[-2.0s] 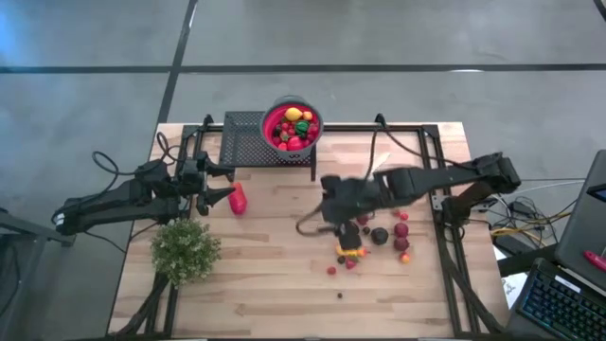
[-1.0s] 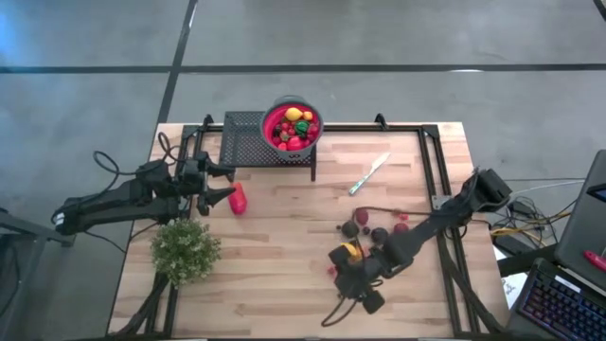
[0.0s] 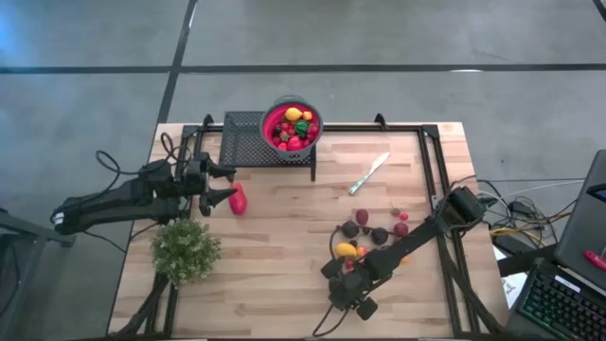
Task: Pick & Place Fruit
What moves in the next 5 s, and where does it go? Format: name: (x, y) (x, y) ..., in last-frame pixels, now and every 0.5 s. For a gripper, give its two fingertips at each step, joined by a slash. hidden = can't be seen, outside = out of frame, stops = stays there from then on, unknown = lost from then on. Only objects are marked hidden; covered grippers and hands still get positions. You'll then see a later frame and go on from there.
robot's right gripper: (341, 304)/(334, 295) (342, 300)/(337, 295) (340, 301)/(335, 295) (339, 300)/(336, 297) (339, 299)/(336, 296) (317, 263)/(315, 260) (293, 151)/(293, 147) (307, 119)/(308, 116) (306, 121)/(308, 113) (306, 148)/(306, 136) (310, 208)/(307, 198)

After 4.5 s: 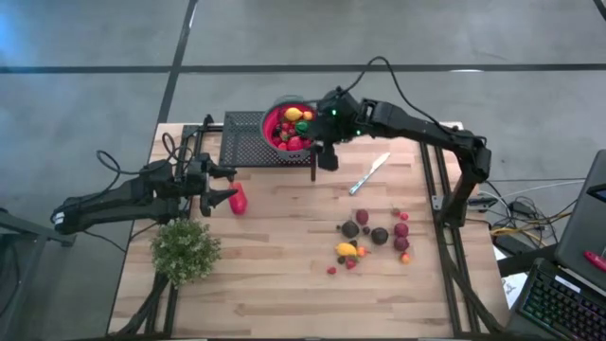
small red berry: (331, 271) (331, 271) (331, 271) hidden hidden hidden hidden hidden hidden hidden (292, 201)
robot's right gripper: (306, 148)/(306, 136) (310, 208)/(307, 198) (323, 256)/(317, 247) (330, 277)/(322, 265) (331, 277)/(325, 266) (332, 278)/(325, 266) (332, 278)/(327, 268) (331, 276)/(328, 270) (331, 276)/(328, 270) (319, 266)/(317, 261) (291, 206)/(290, 200)

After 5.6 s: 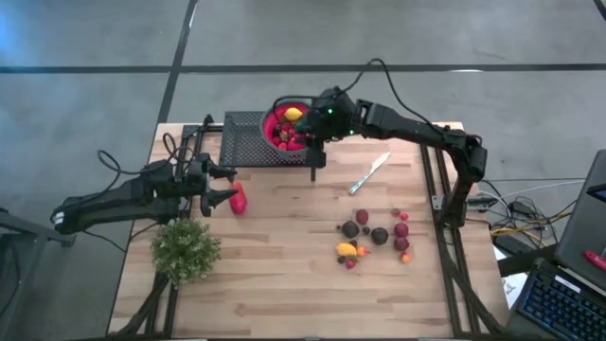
robot's right gripper: (295, 141)/(296, 135) (302, 131)/(304, 125) (303, 136)/(306, 122) (311, 174)/(309, 159) (327, 220)/(323, 208) (334, 248)/(331, 238) (342, 262)/(339, 254) (347, 261)/(344, 250) (346, 262)/(344, 252) (340, 267)/(337, 257) (340, 269)/(337, 261)

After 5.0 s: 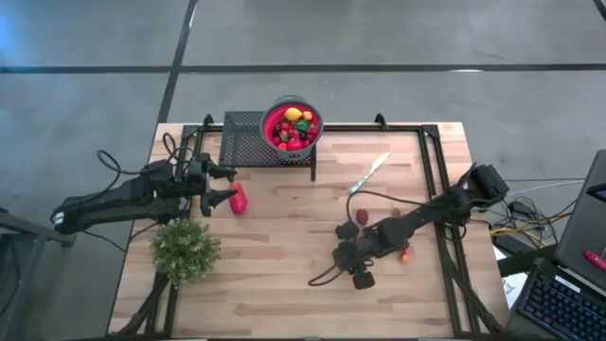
robot's right gripper: (340, 269)/(337, 261) (341, 268)/(338, 258) (344, 266)/(341, 257) (347, 265)/(344, 256) (346, 264)/(344, 258) (336, 260)/(335, 254) (313, 224)/(311, 218) (303, 145)/(304, 138) (308, 121)/(311, 115) (307, 122)/(311, 112) (316, 146)/(318, 134)

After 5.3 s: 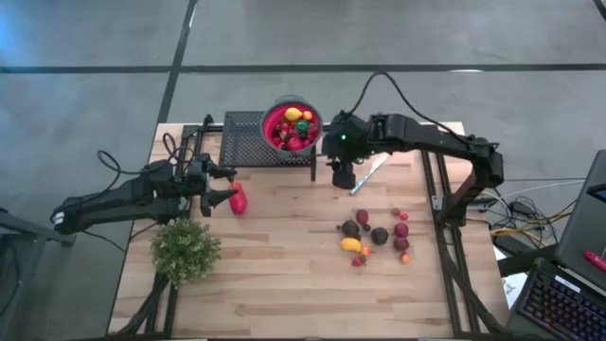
robot's right gripper: (328, 164)/(329, 154) (332, 201)/(332, 192) (329, 221)/(329, 210) (332, 230)/(331, 221) (335, 233)/(335, 224) (337, 233)/(337, 224) (336, 232)/(336, 227) (335, 233)/(335, 230) (333, 232)/(332, 230) (313, 198)/(312, 196) (302, 136)/(303, 134)

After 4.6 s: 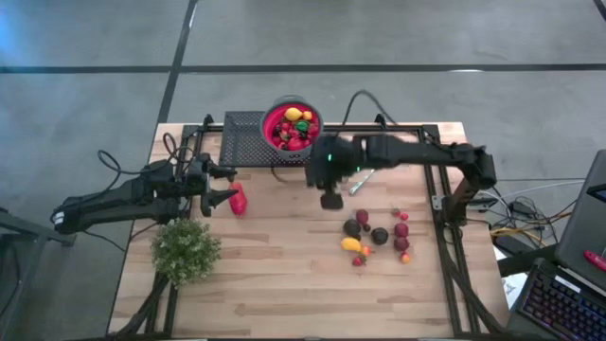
robot's right gripper: (308, 184)/(308, 183) (303, 129)/(304, 128) (304, 124)/(305, 118) (302, 137)/(304, 123) (324, 171)/(323, 151) (335, 196)/(333, 180) (346, 213)/(345, 195) (355, 220)/(355, 203) (355, 233)/(353, 213) (353, 236)/(350, 217) (352, 239)/(350, 222)

